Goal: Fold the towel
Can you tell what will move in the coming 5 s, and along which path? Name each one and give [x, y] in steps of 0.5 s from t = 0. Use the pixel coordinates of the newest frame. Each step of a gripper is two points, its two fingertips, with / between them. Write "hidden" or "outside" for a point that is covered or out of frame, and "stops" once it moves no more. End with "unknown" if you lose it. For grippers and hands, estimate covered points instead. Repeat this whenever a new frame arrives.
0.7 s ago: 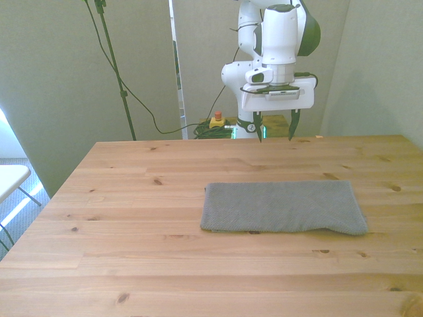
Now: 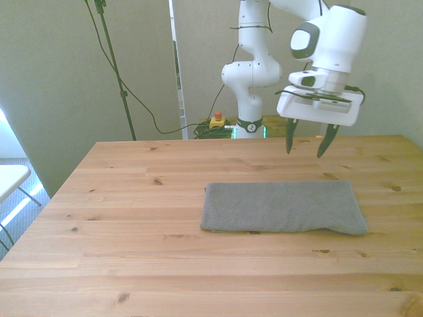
gray towel: [283, 207] [283, 207] [283, 207] [283, 207] [283, 207] [283, 207] [283, 205] [280, 197] [260, 191] [249, 196] [241, 200]
gripper: [290, 152]/[318, 155] [335, 168]/[361, 176] [342, 184]/[367, 193] [331, 185]/[355, 196] [322, 186]/[347, 197] [327, 190]/[345, 197] [330, 190]/[339, 193] [316, 161]/[317, 161] [269, 145]/[269, 145] [226, 168]/[226, 168] [221, 173]/[221, 173]

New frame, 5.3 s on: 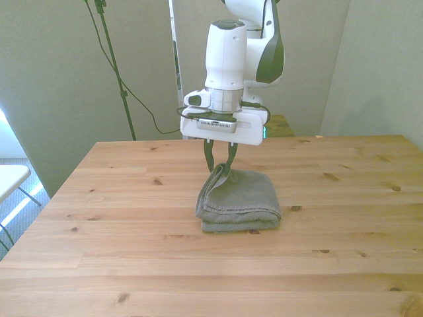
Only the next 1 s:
gripper: [213, 171]/[222, 173] [216, 146]/[233, 148] [233, 130]/[260, 136]

